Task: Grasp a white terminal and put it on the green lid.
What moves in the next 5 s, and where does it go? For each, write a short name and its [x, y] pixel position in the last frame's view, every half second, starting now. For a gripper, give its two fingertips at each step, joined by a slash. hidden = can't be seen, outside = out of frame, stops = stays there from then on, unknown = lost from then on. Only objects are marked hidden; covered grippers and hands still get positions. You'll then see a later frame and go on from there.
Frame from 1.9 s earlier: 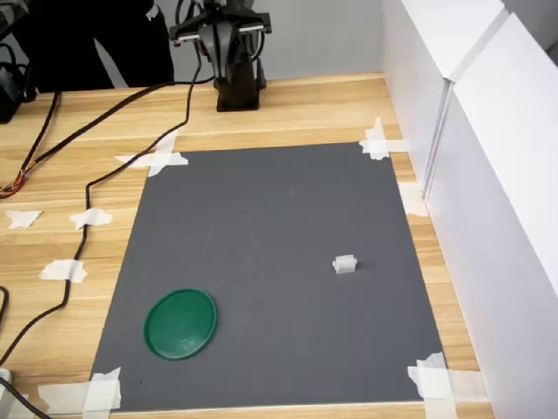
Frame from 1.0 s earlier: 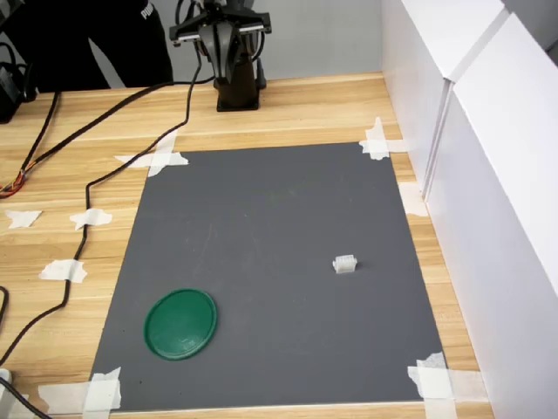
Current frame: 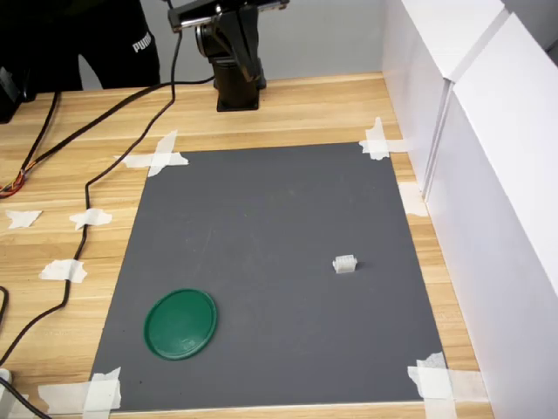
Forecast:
white terminal: [344, 264] [344, 264] [344, 264] [344, 264] [344, 264] [344, 264] [344, 264] [344, 264] [344, 264] [344, 264] [288, 259]
gripper: [255, 80]/[255, 80] [285, 77]/[278, 80] [337, 80]/[289, 110] [378, 70]/[315, 107] [376, 165]/[312, 190] [371, 214]/[324, 233] [368, 233]/[323, 251] [365, 249]/[322, 264] [364, 258]/[323, 272] [356, 261]/[331, 270] [323, 245]/[298, 259]

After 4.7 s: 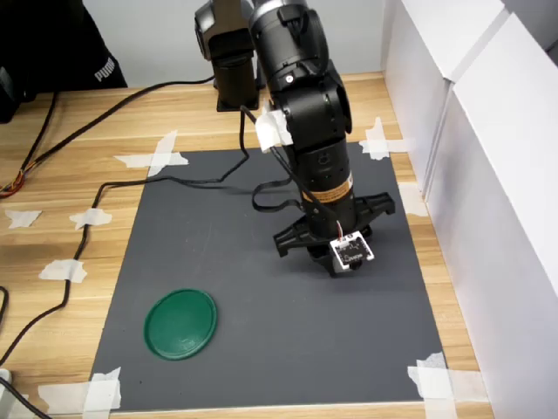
white terminal: [344, 264] [250, 257] [156, 250] [158, 290] [167, 303] [179, 306] [175, 314] [173, 319] stops
gripper: [354, 260]/[330, 270] [270, 235]/[243, 249] [174, 247]/[143, 259] [173, 292]/[144, 305] [182, 297]/[155, 312] [194, 299]/[168, 315] [197, 306]/[155, 328] [193, 285]/[142, 307] [146, 189]/[129, 191] [136, 58]/[136, 58] [151, 28]/[151, 28]

